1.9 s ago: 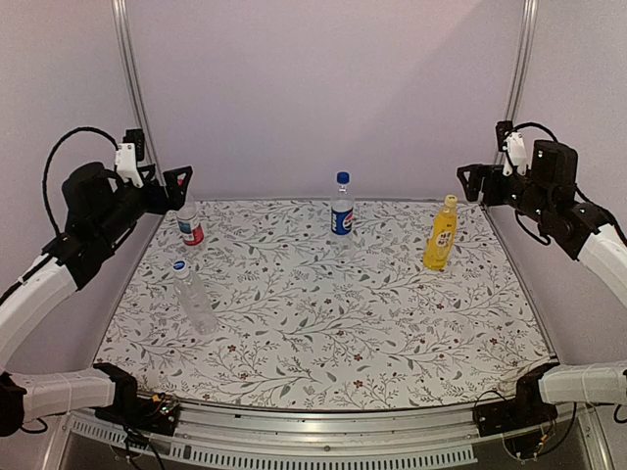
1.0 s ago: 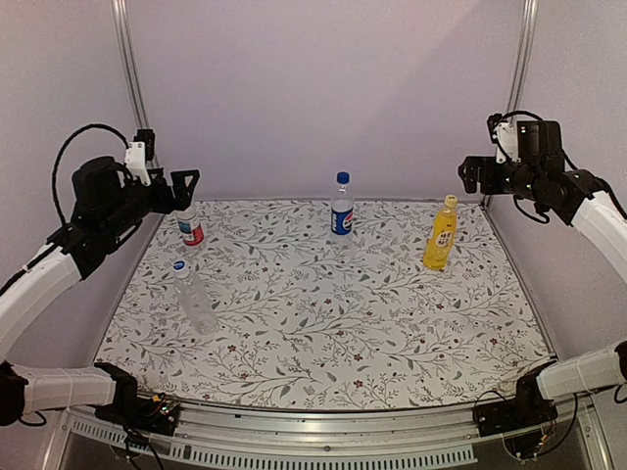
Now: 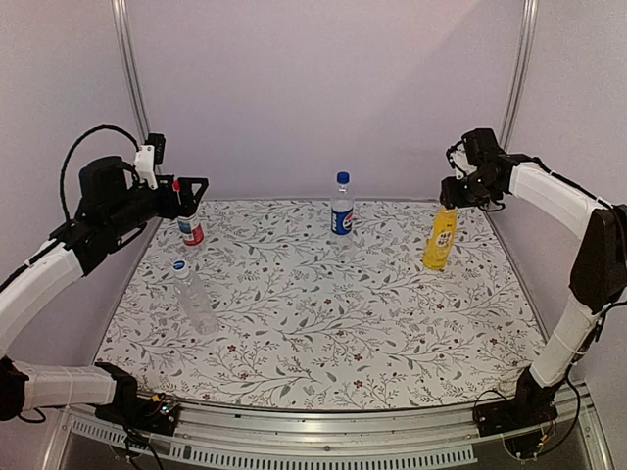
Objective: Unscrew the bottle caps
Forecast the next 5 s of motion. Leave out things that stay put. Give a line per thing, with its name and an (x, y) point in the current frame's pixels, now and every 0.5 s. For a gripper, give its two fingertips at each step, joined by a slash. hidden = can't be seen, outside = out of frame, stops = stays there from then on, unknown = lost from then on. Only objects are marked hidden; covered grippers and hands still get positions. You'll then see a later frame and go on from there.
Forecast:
yellow drink bottle: (441, 236) (401, 235) (362, 234) (334, 236) (325, 243) (317, 249) (308, 243) (300, 232) (296, 227) (299, 228) (301, 231)
robot's left gripper: (175, 180)/(208, 183) (176, 178)/(208, 182) (206, 176)/(237, 191) (295, 215)/(316, 250) (309, 228)/(322, 261) (319, 242)/(324, 262) (313, 241)/(319, 253) (296, 223)/(306, 232) (296, 223)/(306, 232) (301, 227)/(310, 238) (302, 224)/(310, 236)
robot's right gripper: (443, 200)/(461, 198) (446, 201)/(455, 200) (399, 190)/(408, 187) (341, 186)/(346, 181) (334, 197)/(335, 190) (333, 200)/(332, 193) (325, 194)/(334, 178) (313, 169)/(331, 165) (303, 161)/(316, 159) (300, 159)/(311, 156) (301, 161)/(313, 154)

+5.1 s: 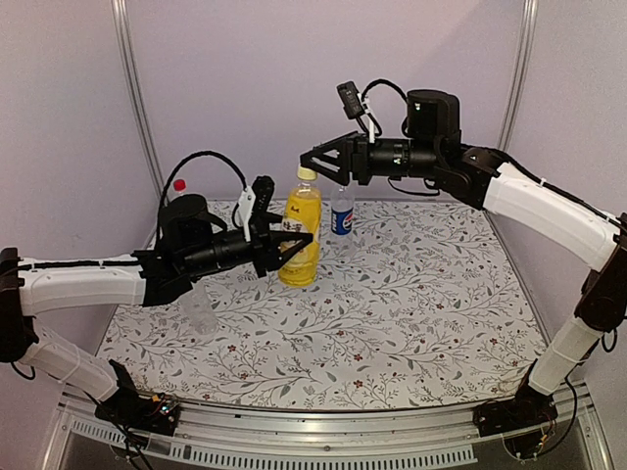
yellow drink bottle: (301, 231) (301, 228) (301, 228) (301, 229) (298, 256) (299, 241) (297, 232) (295, 228) (296, 229) (302, 252) (304, 245)
robot's left gripper: (302, 224)/(310, 235) (302, 222)/(310, 234) (302, 222)/(310, 234) (303, 224)/(310, 236) (306, 258)/(300, 274) (303, 233)/(307, 247) (298, 225)/(306, 237) (297, 223)/(305, 235) (297, 224)/(306, 236) (310, 252)/(308, 267) (307, 241)/(308, 255)
robot's right gripper: (301, 161)/(313, 154) (301, 166)/(309, 159) (300, 169)/(305, 164) (301, 169)/(304, 165) (312, 202)/(306, 193) (300, 184)/(302, 167) (290, 159)/(305, 154) (287, 169)/(298, 166) (289, 169)/(296, 166) (302, 201)/(297, 192) (305, 194)/(300, 175)

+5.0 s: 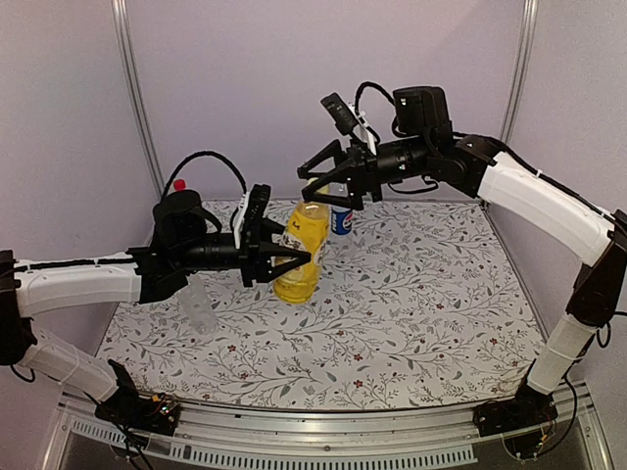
yellow drink bottle: (304, 245) (298, 232) (293, 225) (291, 223) (290, 225) (299, 242) (302, 253) (299, 231) (296, 229) (296, 228) (298, 235)
robot's left gripper: (307, 241)/(308, 255) (299, 226)/(306, 238) (292, 218)/(301, 229) (291, 220)/(300, 231) (291, 221)/(301, 232) (305, 241)/(307, 255) (309, 249)/(308, 264) (302, 227)/(309, 238) (298, 223)/(307, 234) (297, 223)/(306, 233) (297, 228)/(305, 239)
robot's right gripper: (305, 194)/(300, 175) (295, 152)/(311, 147) (295, 158)/(311, 154) (294, 166)/(303, 163) (294, 168)/(301, 165) (307, 183)/(304, 177) (314, 196)/(304, 182) (294, 157)/(311, 150) (292, 156)/(311, 153) (292, 165)/(306, 163) (293, 171)/(299, 169)

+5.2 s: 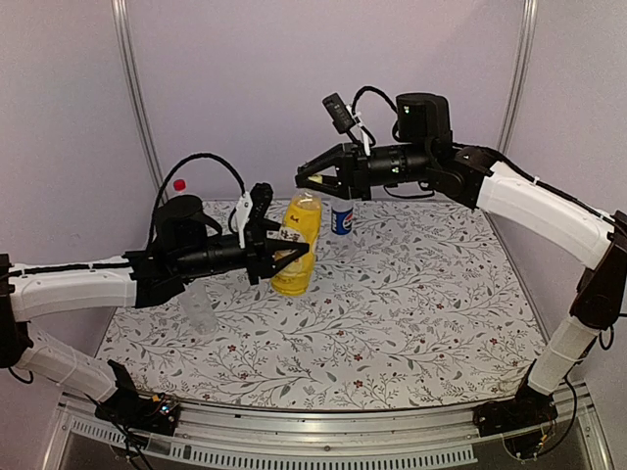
yellow drink bottle: (299, 238) (306, 251) (295, 230) (292, 224) (291, 226) (299, 235) (307, 254) (304, 241) (297, 230) (293, 229) (298, 237)
robot's left gripper: (302, 235)/(308, 248) (310, 246)/(312, 260) (296, 225)/(305, 236) (290, 221)/(301, 231) (290, 222)/(301, 232) (302, 231)/(308, 243) (313, 255)/(312, 268) (307, 237)/(312, 248) (296, 226)/(306, 236) (292, 224)/(303, 234) (300, 236)/(308, 247)
robot's right gripper: (297, 181)/(299, 176) (314, 198)/(304, 181) (291, 164)/(308, 158) (290, 163)/(305, 161) (294, 164)/(302, 163) (302, 175)/(304, 169) (317, 200)/(308, 188) (308, 173)/(314, 159) (297, 155)/(320, 154) (294, 169)/(306, 168) (301, 184)/(304, 179)

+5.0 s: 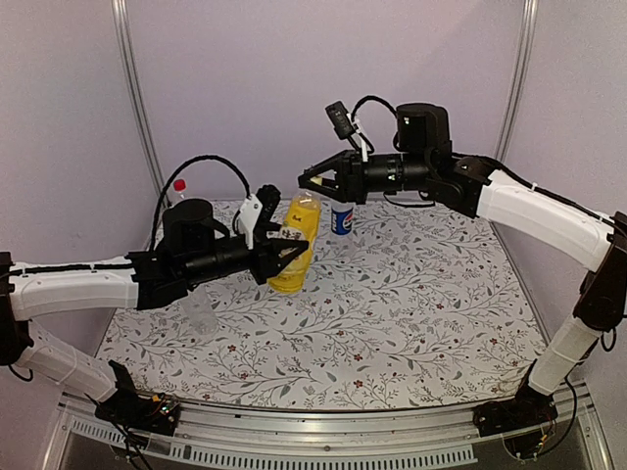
yellow drink bottle: (297, 236) (306, 249) (302, 234) (295, 230) (294, 228) (296, 232) (306, 247) (305, 248) (300, 237) (294, 229) (294, 230)
robot's left gripper: (298, 234)/(307, 245) (314, 251)/(314, 266) (303, 229)/(312, 240) (295, 224)/(305, 234) (293, 225)/(304, 234) (293, 226)/(304, 235) (311, 246)/(314, 260) (312, 248)/(314, 261) (301, 232)/(309, 242) (294, 227)/(302, 235) (294, 228)/(302, 237)
robot's right gripper: (299, 182)/(304, 177) (319, 207)/(306, 185) (306, 167)/(320, 154) (292, 166)/(312, 161) (292, 168)/(309, 165) (296, 170)/(302, 169) (312, 192)/(309, 184) (317, 199)/(307, 178) (312, 157)/(325, 146) (292, 166)/(312, 161) (296, 167)/(307, 165)

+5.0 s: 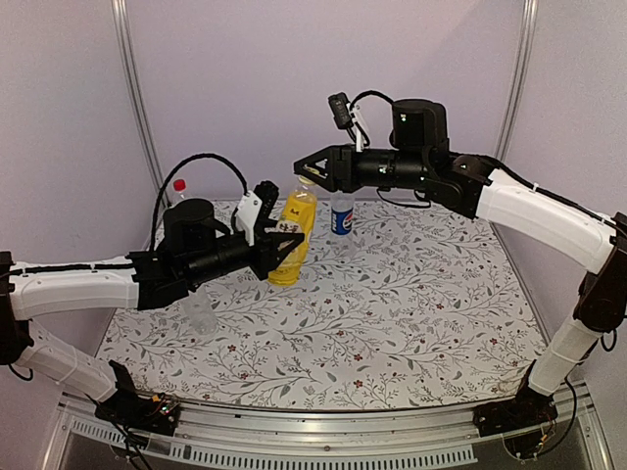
yellow drink bottle: (294, 230) (294, 230) (295, 235) (305, 251) (304, 248) (295, 229) (292, 228) (293, 229) (300, 243) (307, 250) (305, 241)
robot's left gripper: (294, 228)/(302, 237) (294, 228)/(302, 237) (294, 229)/(302, 237) (312, 257)/(312, 268) (311, 248)/(313, 258) (296, 225)/(304, 233) (292, 225)/(301, 233) (291, 225)/(300, 233) (307, 243)/(312, 255) (313, 252)/(314, 264) (302, 233)/(308, 242)
robot's right gripper: (296, 167)/(307, 165) (296, 169)/(308, 166) (297, 172)/(304, 170) (314, 199)/(308, 189) (316, 203)/(307, 179) (306, 154)/(325, 148) (294, 164)/(311, 161) (297, 168)/(304, 166) (309, 188)/(308, 180) (319, 205)/(309, 184) (310, 165)/(327, 151)

